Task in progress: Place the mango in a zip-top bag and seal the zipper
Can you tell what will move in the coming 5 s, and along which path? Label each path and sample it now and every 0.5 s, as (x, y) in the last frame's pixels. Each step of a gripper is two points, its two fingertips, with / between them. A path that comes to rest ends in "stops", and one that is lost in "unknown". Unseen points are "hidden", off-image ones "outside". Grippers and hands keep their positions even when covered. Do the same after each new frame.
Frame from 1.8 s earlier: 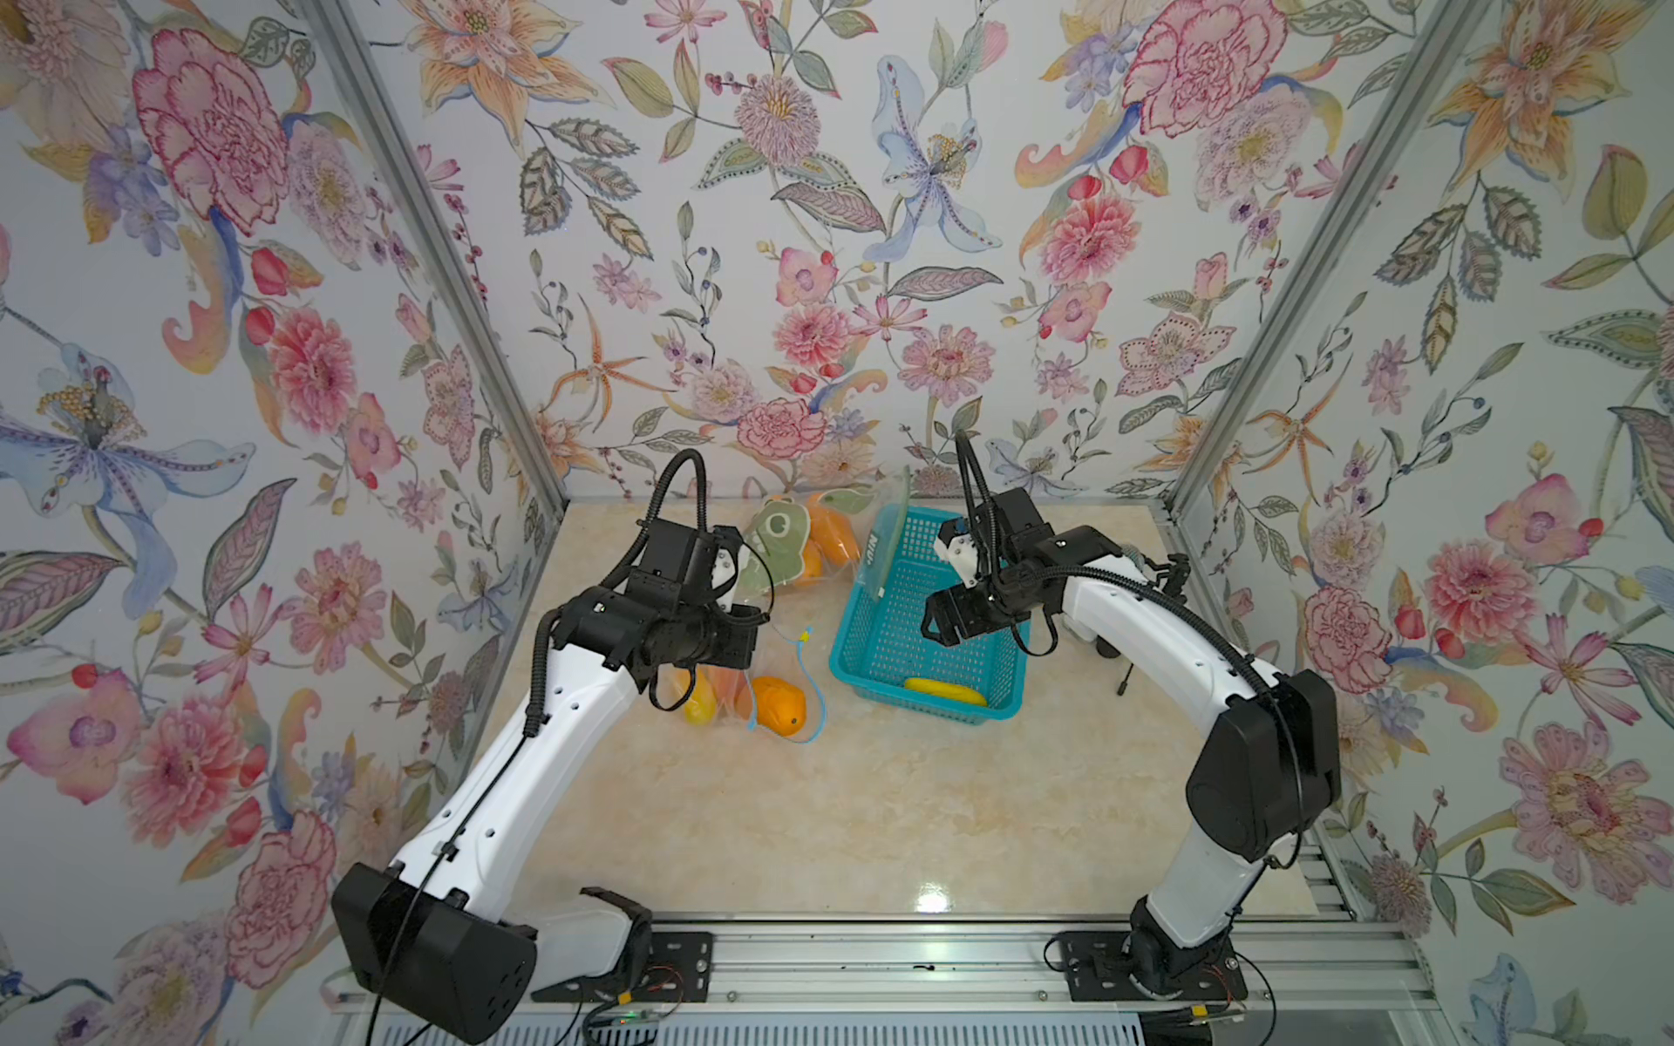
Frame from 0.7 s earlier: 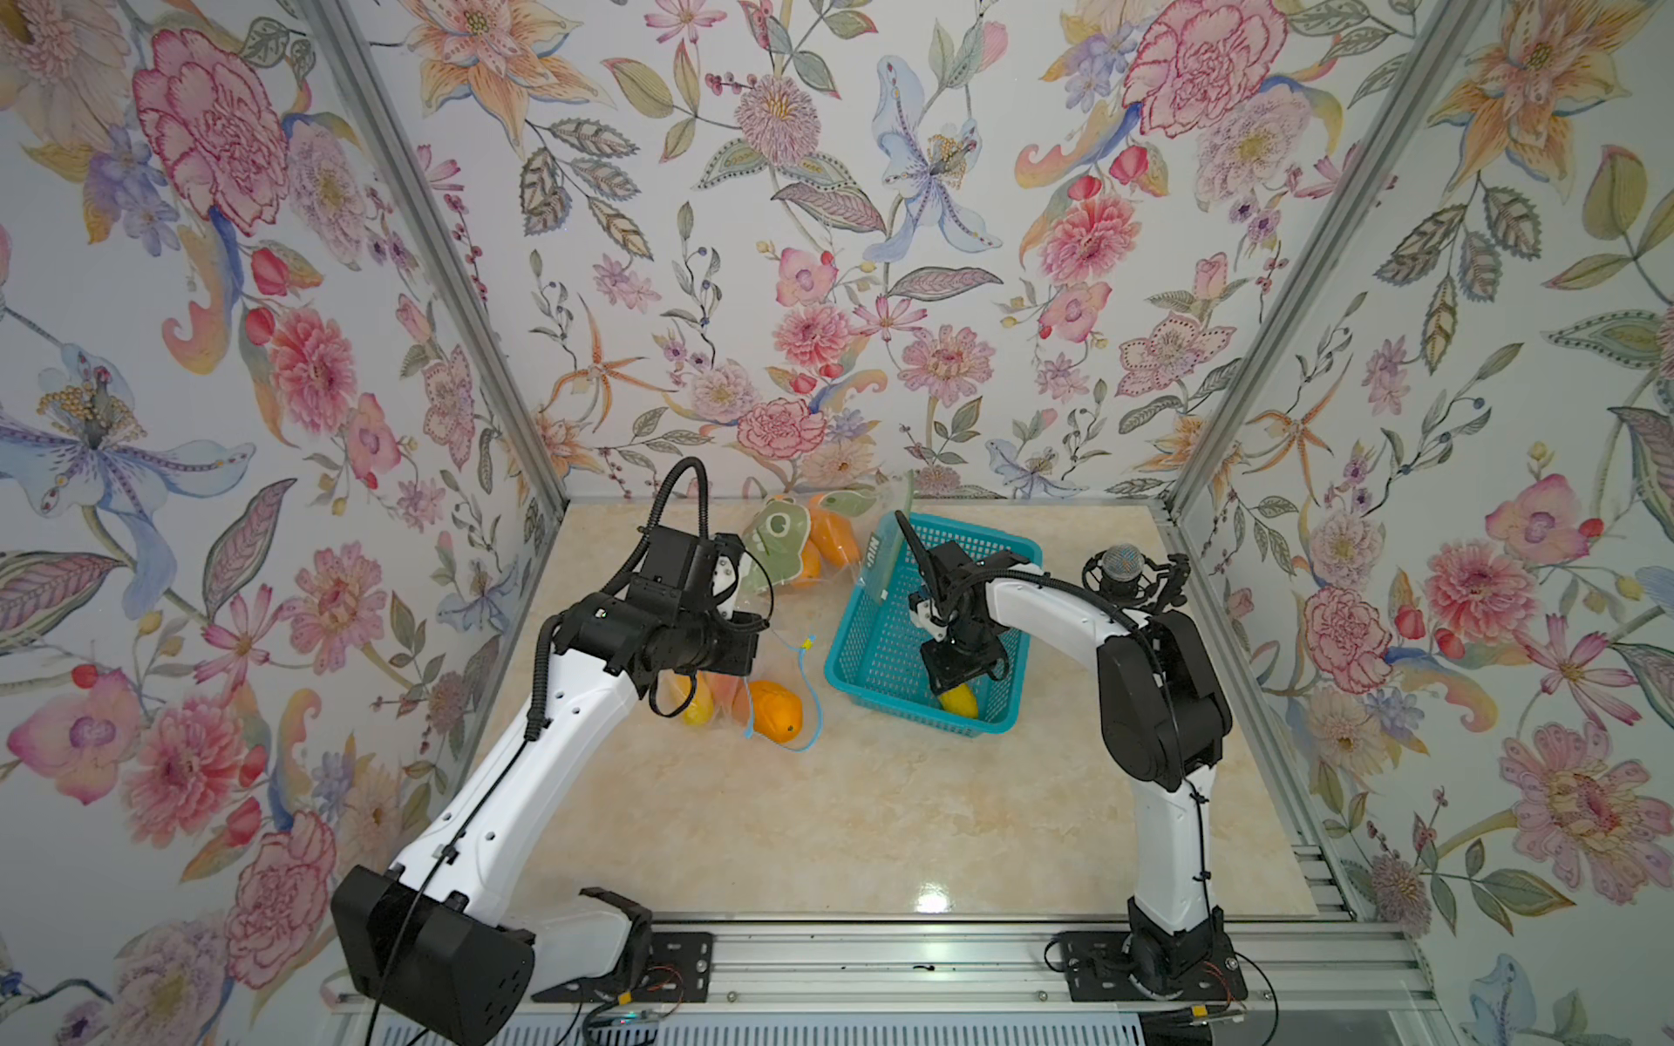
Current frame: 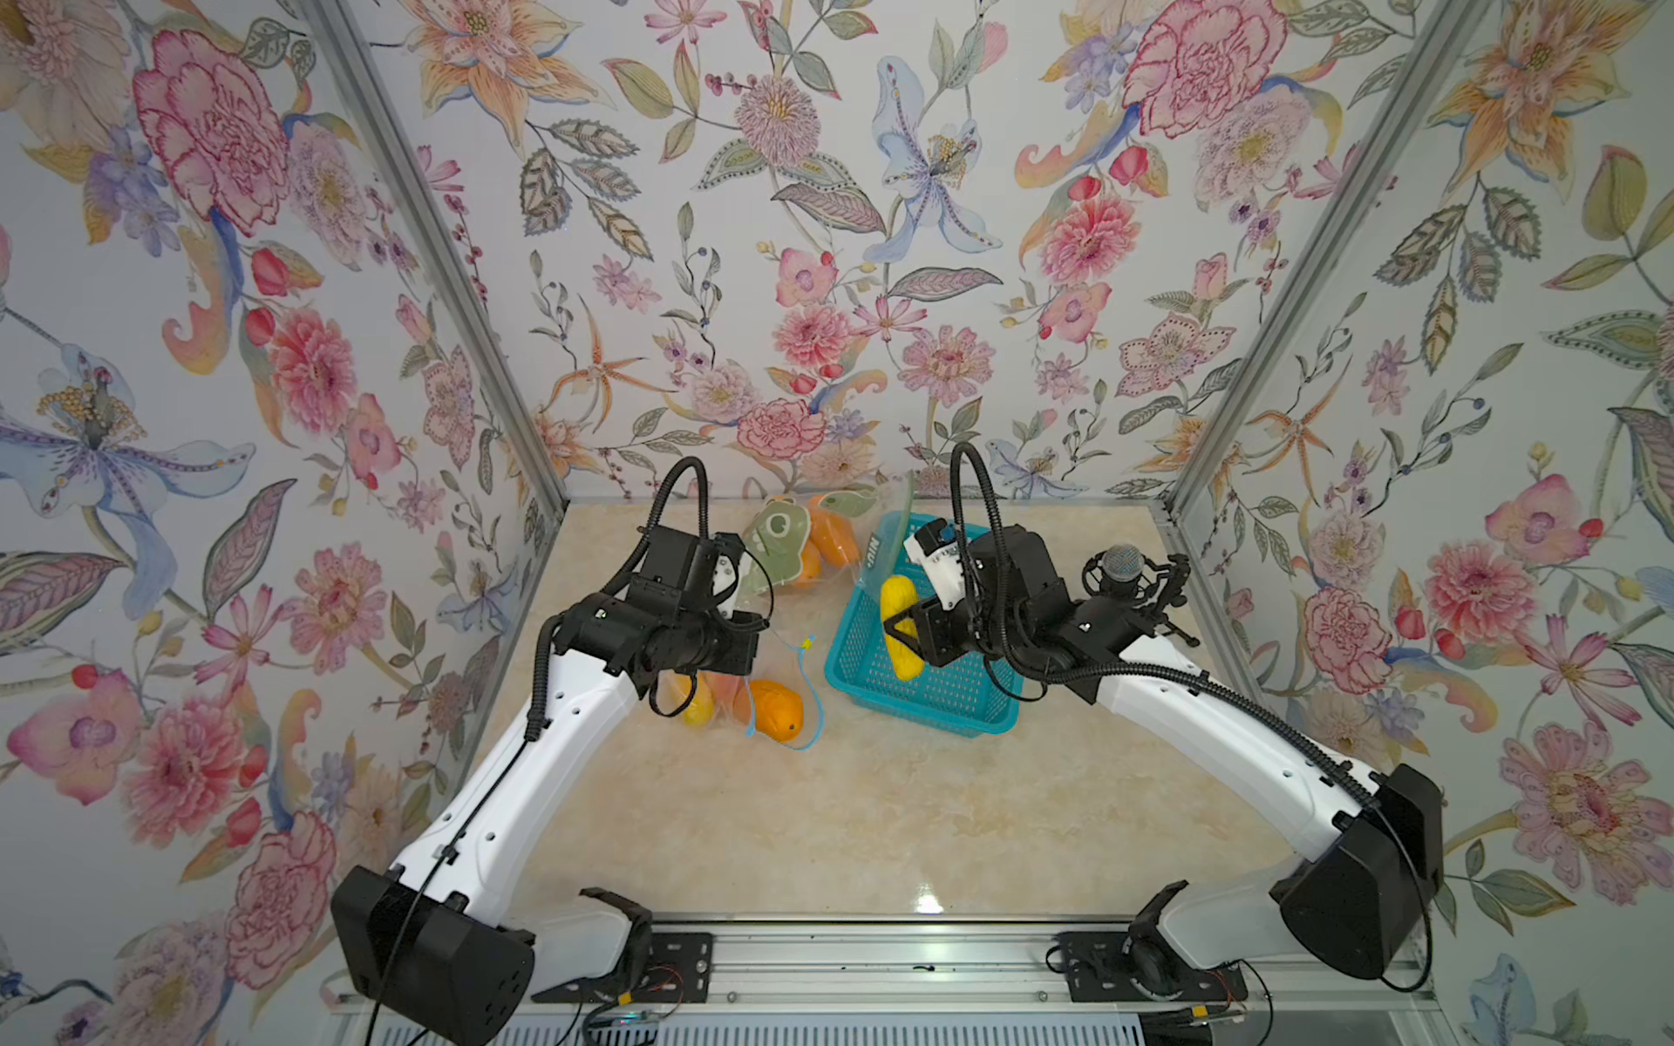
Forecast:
yellow mango: (902, 628) (803, 669) (782, 656) (774, 690) (772, 701) (767, 700) (756, 698) (786, 672) (798, 686) (797, 687) (782, 681)
clear zip-top bag with blue zipper: (748, 685) (748, 685) (751, 677) (753, 675) (753, 675) (753, 671) (753, 664) (751, 664) (760, 670) (771, 652) (756, 643)
orange mango: (774, 706) (774, 706) (782, 701) (780, 695) (779, 693) (775, 685) (766, 667) (761, 676) (763, 692) (783, 661) (747, 672)
golden-orange mango: (691, 696) (691, 696) (704, 698) (700, 696) (698, 696) (704, 693) (717, 688) (707, 718) (707, 738) (739, 703) (733, 712)
robot's left gripper: (749, 640)/(750, 640) (750, 641)/(751, 641) (753, 633)/(754, 633) (750, 631)/(751, 631) (746, 629)/(747, 629) (745, 629)/(747, 629) (736, 638)/(738, 638) (745, 607)/(747, 607) (743, 603)/(744, 603) (749, 642)/(750, 643) (757, 622)/(759, 622)
robot's right gripper: (890, 624)/(909, 615) (793, 671)/(809, 657) (769, 653)/(787, 640) (770, 651)/(805, 629) (810, 651)/(840, 634) (805, 667)/(820, 659) (800, 617)/(801, 616) (794, 574)/(795, 574) (810, 655)/(827, 654) (813, 627)/(814, 627) (784, 618)/(784, 618)

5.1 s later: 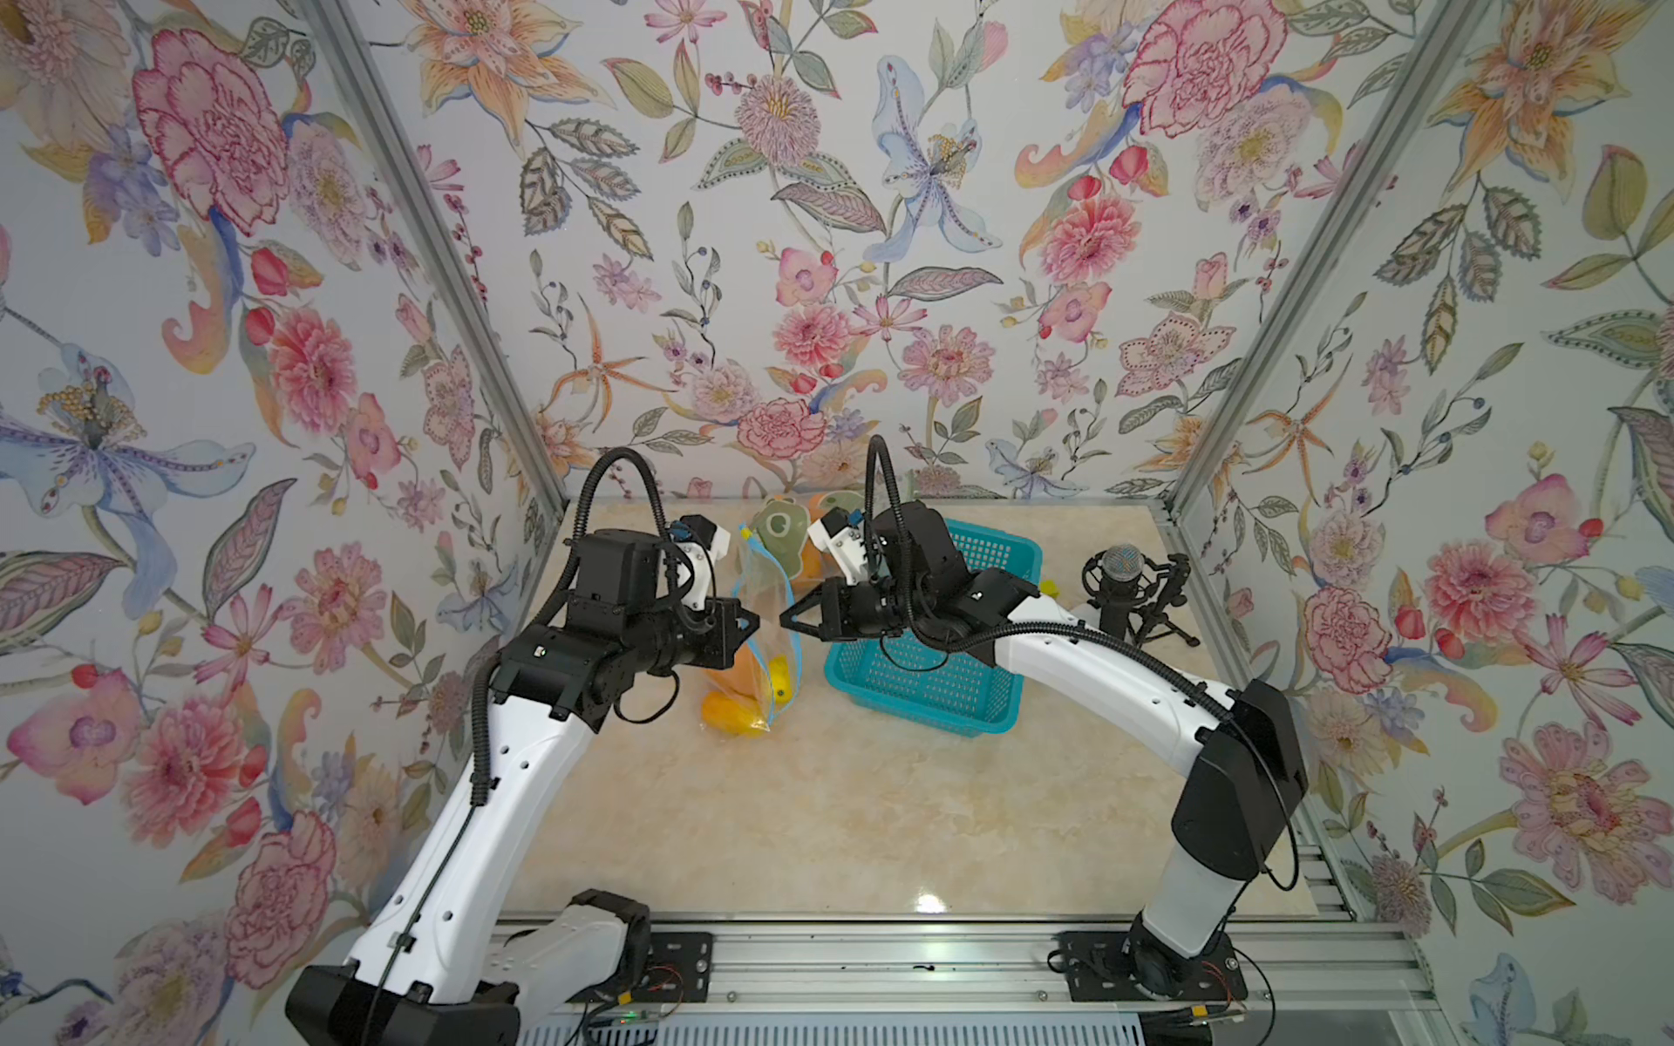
yellow mango: (779, 680) (766, 675) (779, 688) (783, 676) (808, 701) (839, 712) (833, 718) (827, 722) (829, 715) (833, 689) (815, 680)
clear zip-top bag with blue zipper: (753, 641) (766, 635) (772, 643) (772, 645) (790, 672) (821, 681) (821, 689) (819, 696) (821, 692) (825, 676) (807, 667)
orange mango: (740, 675) (748, 654) (751, 659) (758, 672) (760, 709) (795, 722) (791, 725) (787, 727) (786, 723) (777, 706) (764, 701)
golden-orange mango: (732, 714) (751, 714) (753, 719) (790, 719) (800, 755) (821, 775) (821, 777) (821, 779) (820, 774) (810, 749) (795, 741)
red-blushed mango: (730, 685) (779, 690) (782, 696) (803, 688) (778, 726) (803, 746) (803, 748) (803, 751) (796, 744) (764, 715) (741, 706)
robot's left gripper: (757, 620)/(757, 621) (696, 566)/(733, 569) (691, 502)/(736, 504) (677, 494)/(726, 502) (652, 490)/(707, 505) (716, 551)/(760, 588) (745, 567)/(776, 611) (776, 562)/(778, 610) (786, 598)/(786, 605) (771, 588)/(772, 589) (754, 579)/(755, 579)
robot's right gripper: (783, 620)/(784, 620) (781, 605)/(782, 605) (788, 627)/(788, 627) (776, 585)/(776, 585) (819, 621)/(819, 621) (847, 625)/(847, 625) (833, 647)/(834, 646) (827, 663)/(827, 663) (828, 662)/(829, 661) (845, 599)/(861, 582) (809, 599)/(832, 567)

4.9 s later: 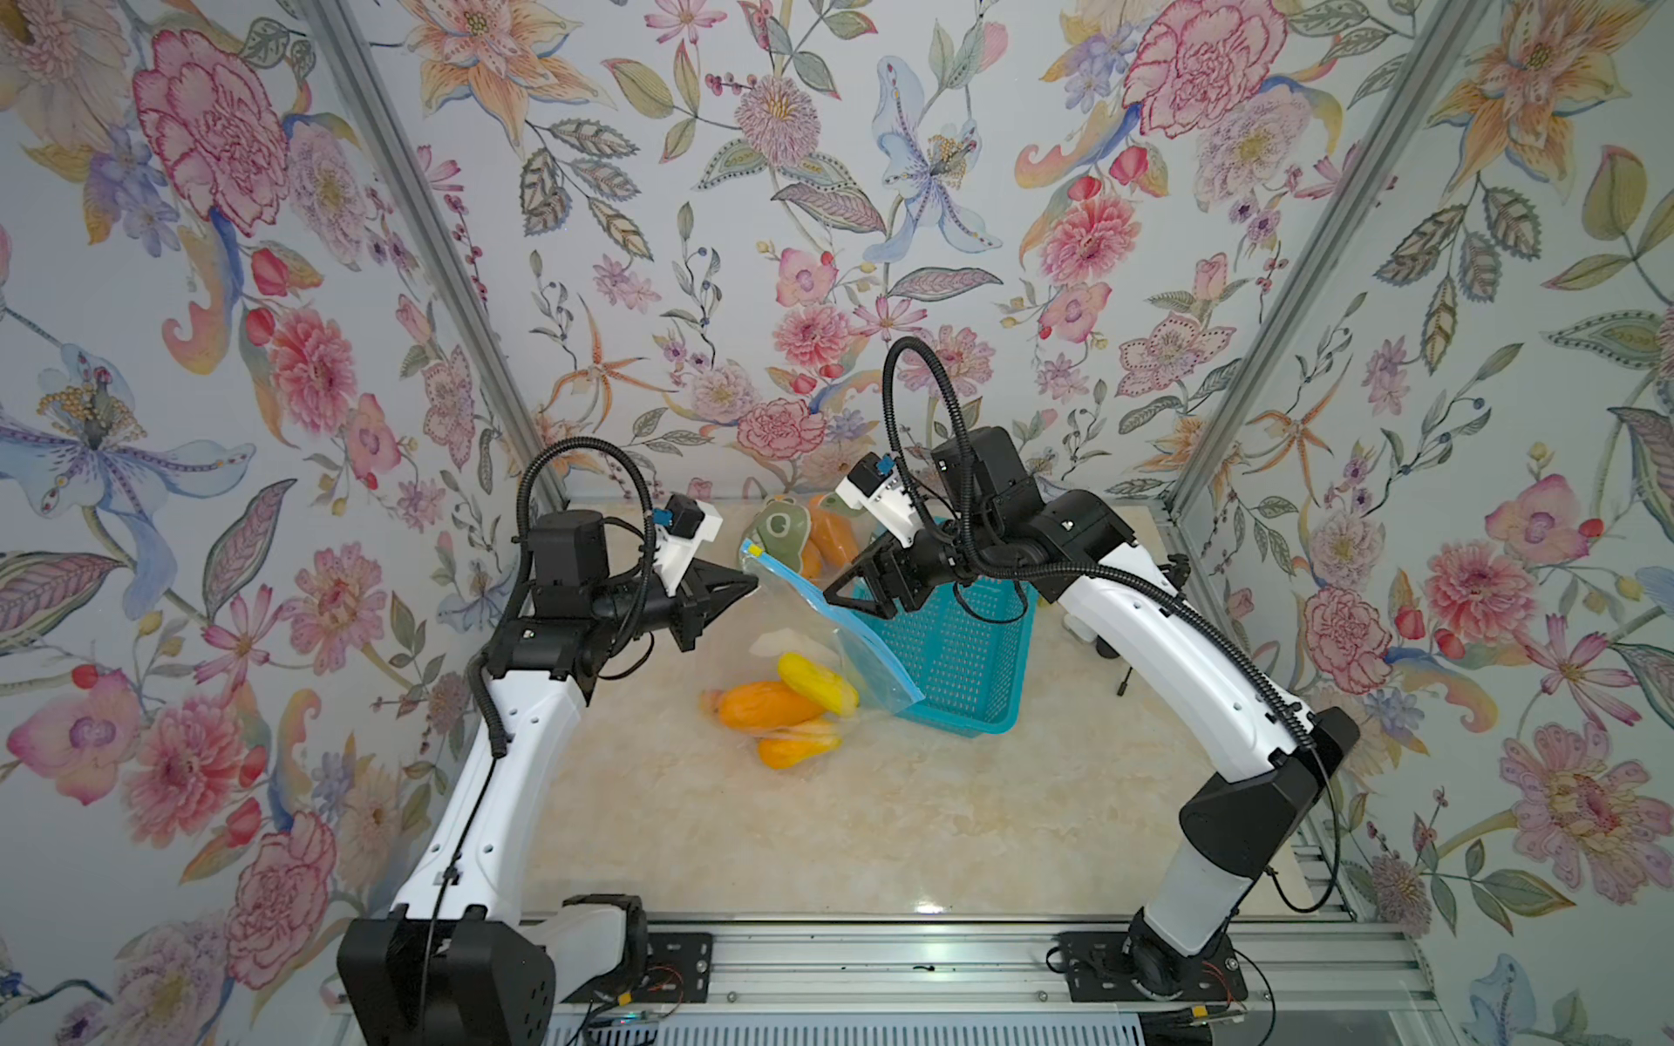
yellow mango: (816, 683) (808, 672) (811, 683) (854, 692) (868, 705) (862, 711) (855, 711) stops
clear zip-top bag with blue zipper: (811, 669) (792, 659) (803, 672) (842, 678) (853, 697) (846, 708) stops
orange mango: (766, 703) (756, 690) (761, 703) (797, 709) (811, 727) (809, 743) (806, 753) stops
golden-orange mango: (798, 745) (785, 722) (790, 737) (833, 743) (845, 755) (840, 764) (835, 770) stops
red-blushed mango: (745, 711) (725, 685) (732, 706) (766, 708) (775, 729) (768, 752) (763, 769) (758, 782) (753, 784) (748, 771) (751, 759)
robot's left gripper: (755, 580)/(756, 580) (758, 587)/(758, 588) (749, 577)/(766, 604) (752, 547)/(772, 583) (789, 573)/(805, 613) (790, 604)/(801, 631) (797, 626)/(798, 627) (798, 628)/(798, 630) (796, 632)/(797, 633) (794, 631)/(794, 632) (792, 618)/(797, 634)
robot's right gripper: (827, 595)/(852, 568) (770, 599)/(790, 570) (782, 586)/(783, 585) (823, 586)/(824, 585) (819, 639)/(819, 638) (826, 630)/(827, 629) (825, 640)/(829, 618) (817, 618)/(820, 591) (802, 626)/(802, 612) stops

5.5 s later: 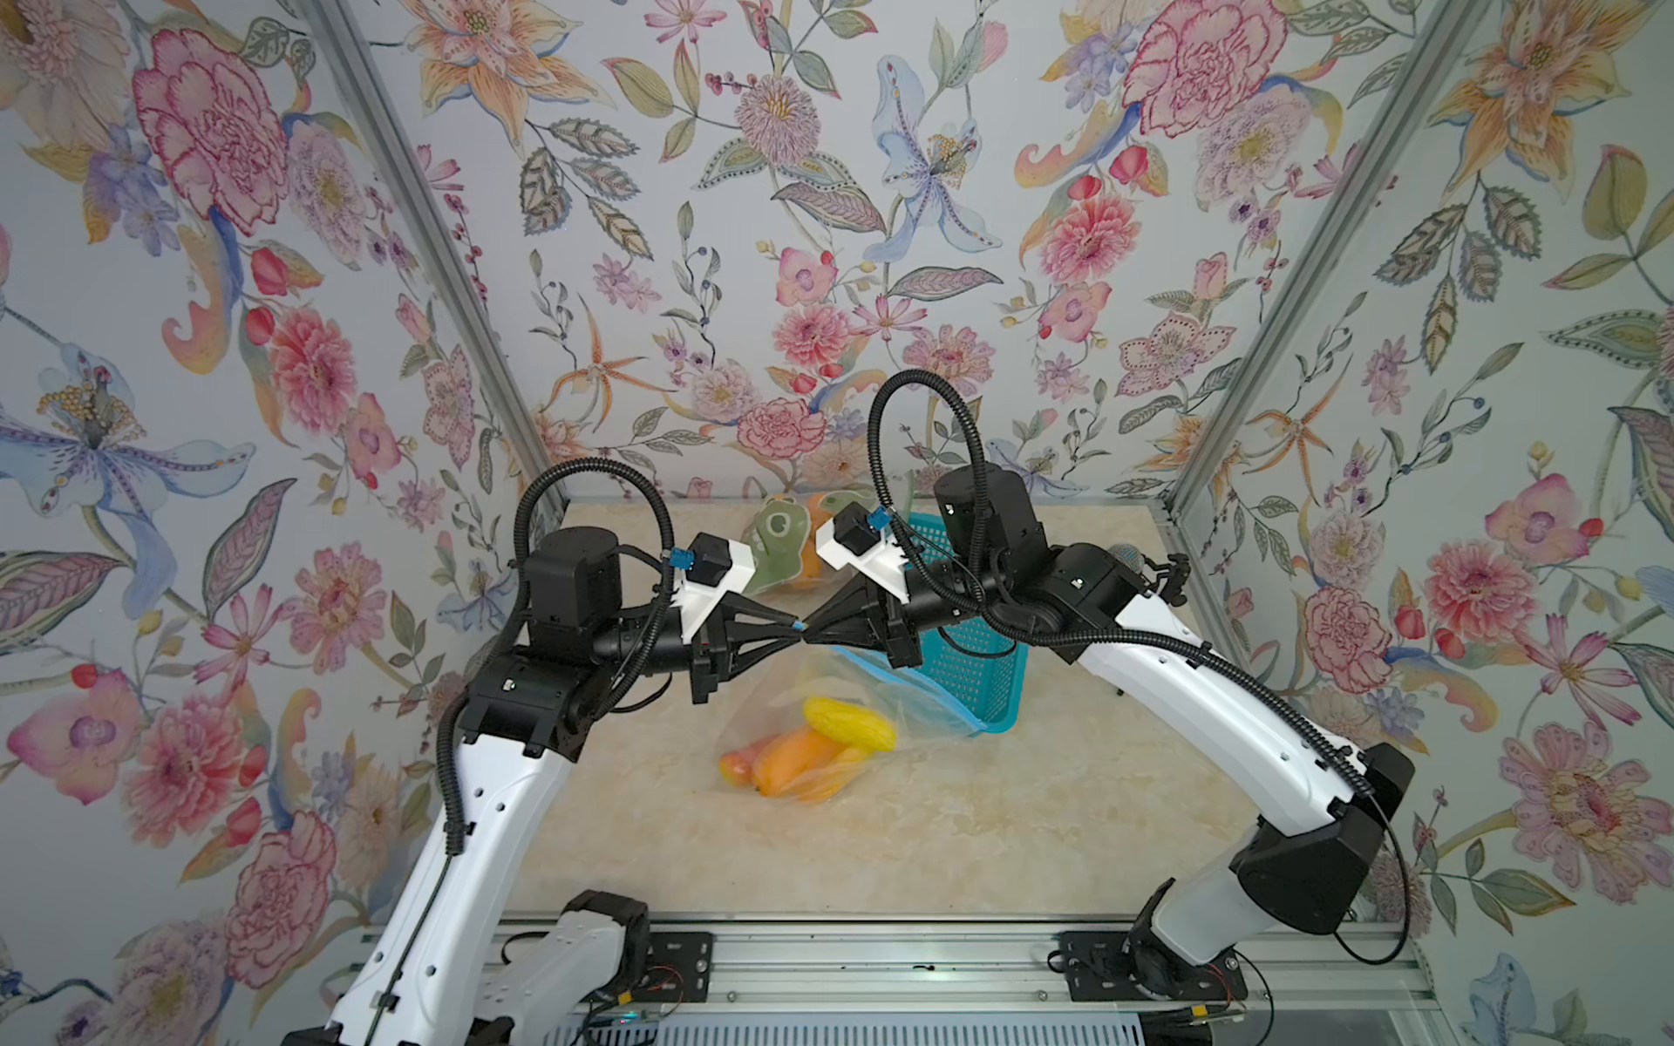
robot's left gripper: (798, 624)/(801, 636) (799, 628)/(800, 629) (798, 626)/(798, 627) (795, 623)/(796, 624) (790, 618)/(790, 619) stops
robot's right gripper: (805, 633)/(805, 629) (807, 632)/(807, 628) (813, 636)/(813, 632) (829, 640)/(830, 635) (850, 654)/(850, 648) (880, 679)/(881, 672) (855, 654)/(864, 623) (843, 642)/(848, 603) (831, 635)/(834, 614) stops

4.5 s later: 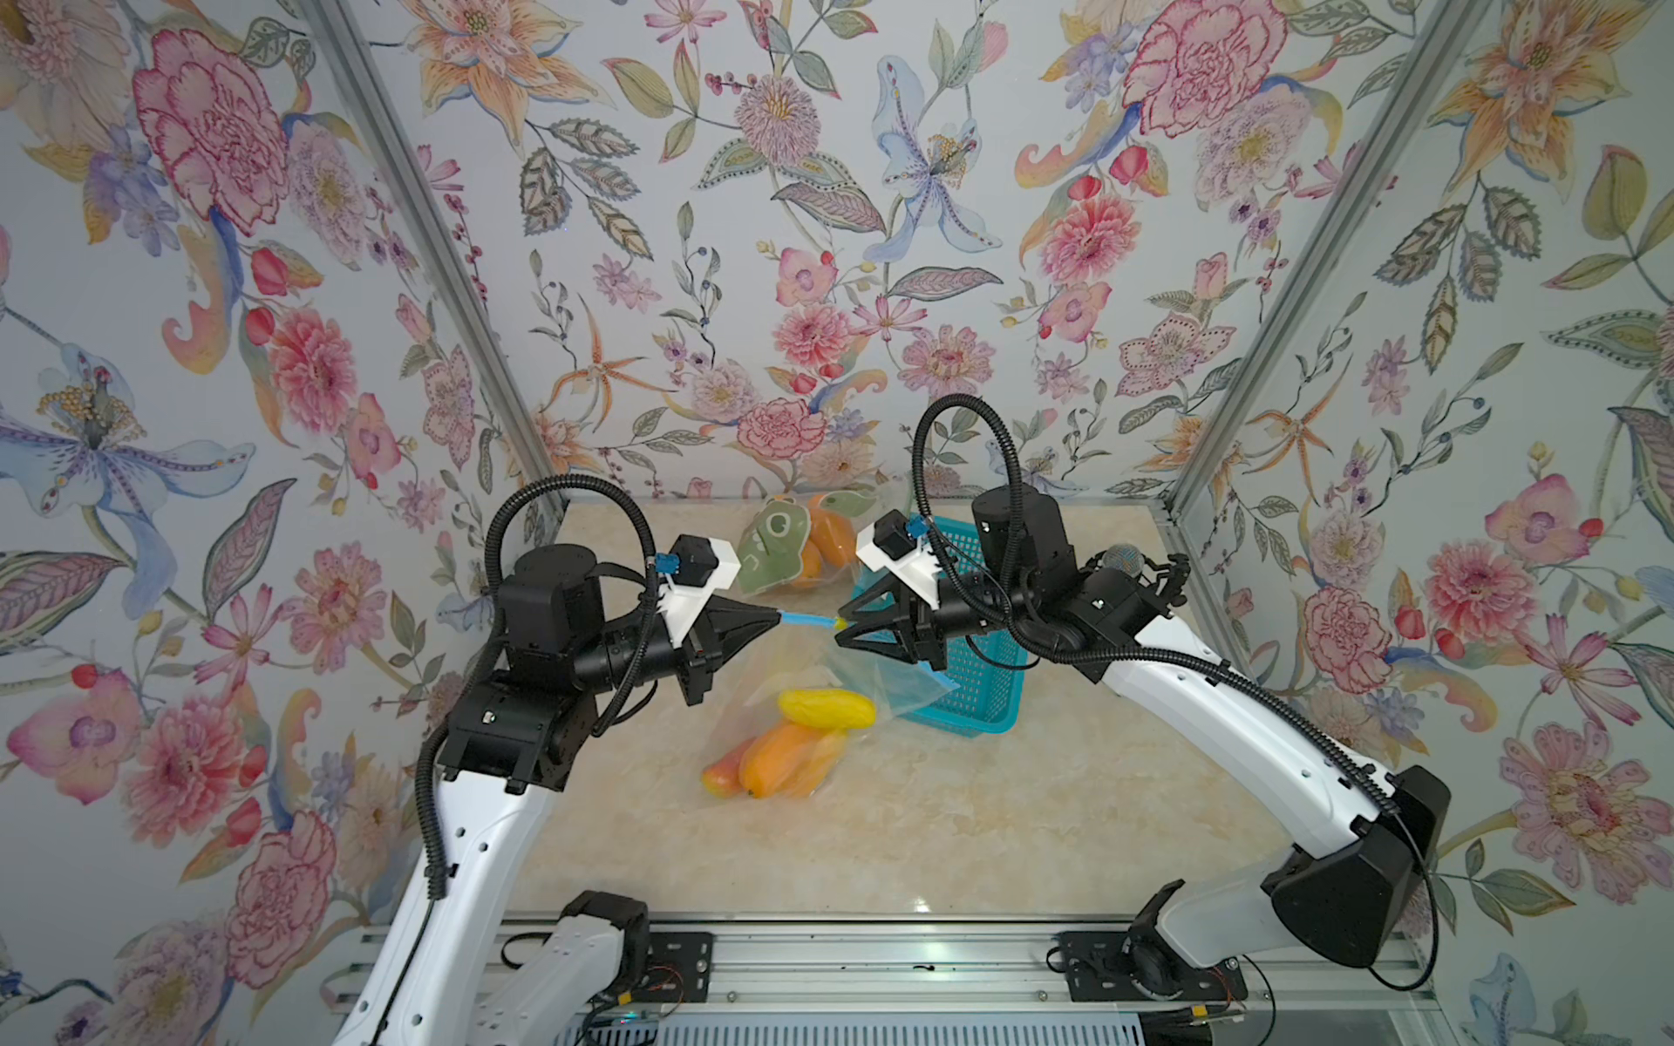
red-blushed mango: (732, 774) (730, 767) (730, 753) (740, 738) (745, 735) (750, 743) (743, 748) (733, 753) (719, 762) stops
robot's right gripper: (838, 638)/(840, 617) (838, 638)/(840, 623) (838, 634)/(838, 631) (848, 652)/(848, 649) (864, 675)/(864, 671) (887, 690)/(888, 685) (910, 708)/(912, 703) (936, 730)/(938, 725) (952, 748)/(955, 740) (947, 694)/(961, 668) (927, 666)/(942, 629)

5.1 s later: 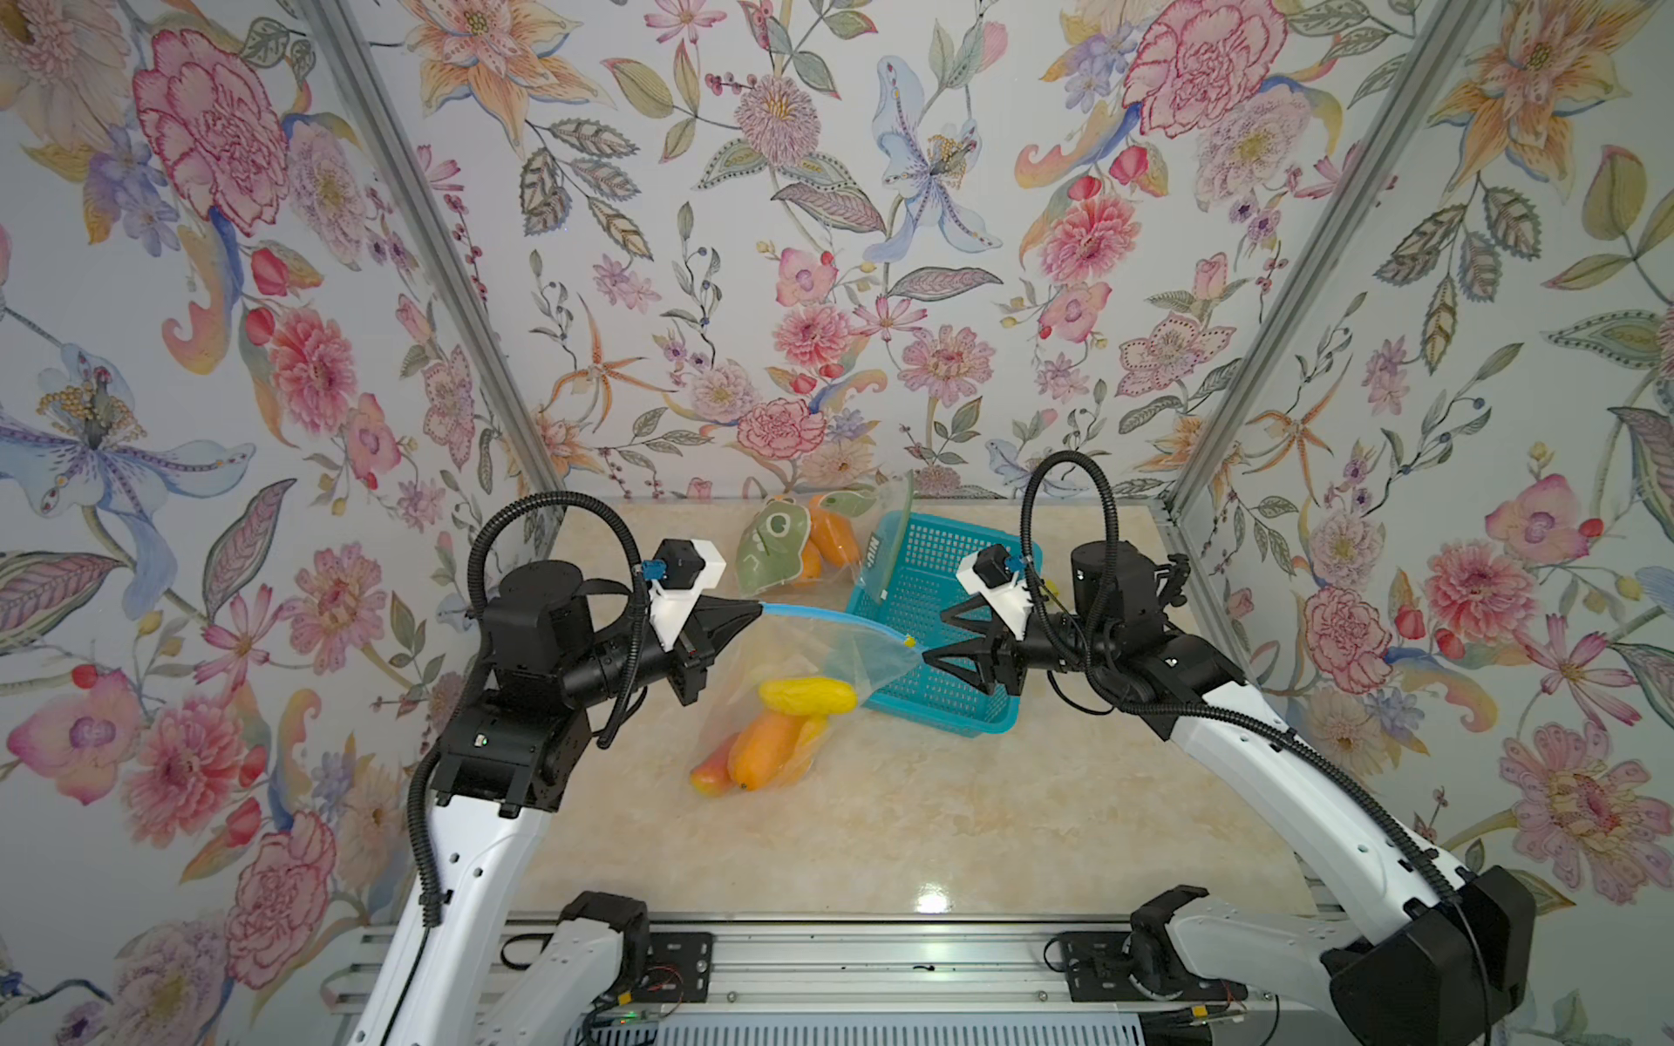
robot's right gripper: (926, 654)/(941, 618) (906, 653)/(913, 626) (905, 647)/(909, 631) (908, 661)/(915, 630) (903, 657)/(906, 646) (910, 663)/(914, 645) (910, 658)/(911, 656) (922, 669)/(923, 667) (933, 678)/(935, 674) (916, 659)/(929, 619) (826, 647)/(830, 601)

